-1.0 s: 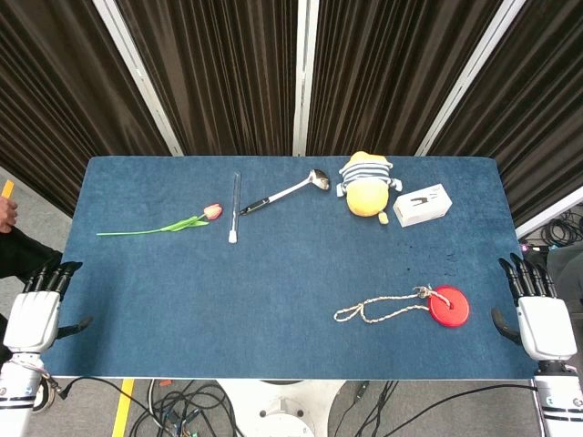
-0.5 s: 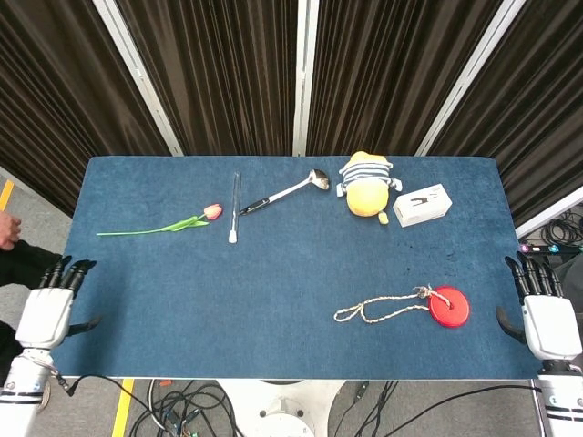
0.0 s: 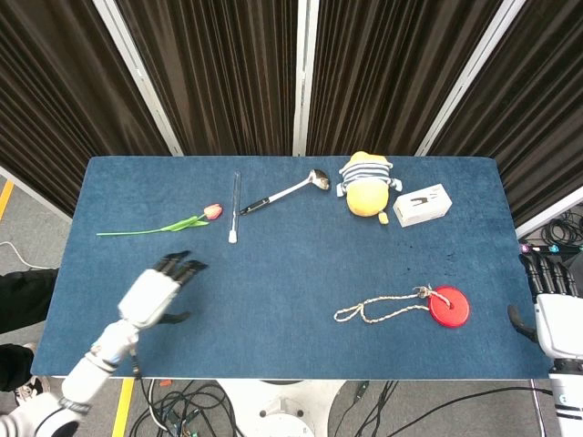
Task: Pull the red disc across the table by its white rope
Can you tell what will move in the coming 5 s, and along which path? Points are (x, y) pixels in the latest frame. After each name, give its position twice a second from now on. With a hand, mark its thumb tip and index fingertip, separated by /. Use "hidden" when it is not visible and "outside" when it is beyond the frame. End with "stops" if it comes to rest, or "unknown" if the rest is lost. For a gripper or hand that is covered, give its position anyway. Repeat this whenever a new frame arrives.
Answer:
red disc: (449, 306) (449, 306) (449, 306) (449, 306) (449, 306) (449, 306) (446, 306) (427, 305) (358, 299) (250, 284) (187, 274)
white rope: (393, 305) (393, 305) (393, 305) (393, 305) (393, 305) (392, 305) (391, 304) (374, 301) (303, 289) (194, 271) (132, 257)
left robot hand: (190, 313)/(207, 266) (268, 324)/(298, 289) (316, 328)/(353, 300) (337, 331)/(374, 304) (344, 337)/(381, 313) (340, 335)/(374, 315) (336, 325)/(355, 313) (317, 314)/(328, 304) (244, 296)/(253, 282) (138, 277)/(143, 259) (81, 262)/(82, 248)
right robot hand: (510, 305)/(520, 255) (525, 306)/(540, 257) (534, 307)/(552, 258) (540, 309)/(558, 259) (544, 312)/(563, 261) (546, 311)/(565, 261) (544, 311)/(562, 260) (539, 309)/(558, 258) (526, 306)/(542, 257) (517, 304)/(529, 254) (513, 304)/(525, 254)

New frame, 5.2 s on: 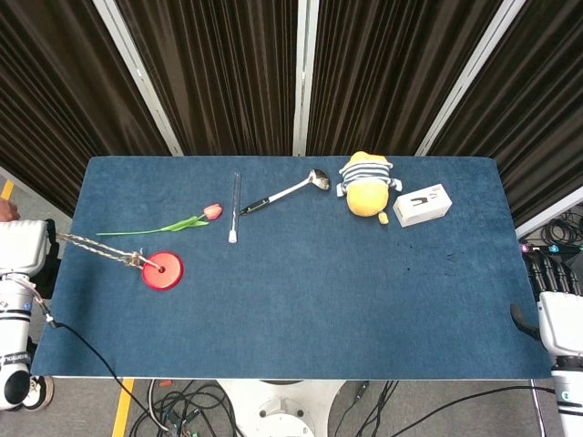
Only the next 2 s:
white rope: (108, 251) (120, 249) (146, 246) (154, 250) (155, 251)
left robot hand: (58, 256)/(57, 243) (93, 248)/(97, 234) (160, 280)/(170, 244) (141, 287)/(158, 231) (104, 306)/(103, 260)
right robot hand: (512, 304)/(524, 254) (510, 304)/(520, 254) (512, 303)/(523, 253) (511, 303)/(522, 253) (499, 308)/(507, 258)

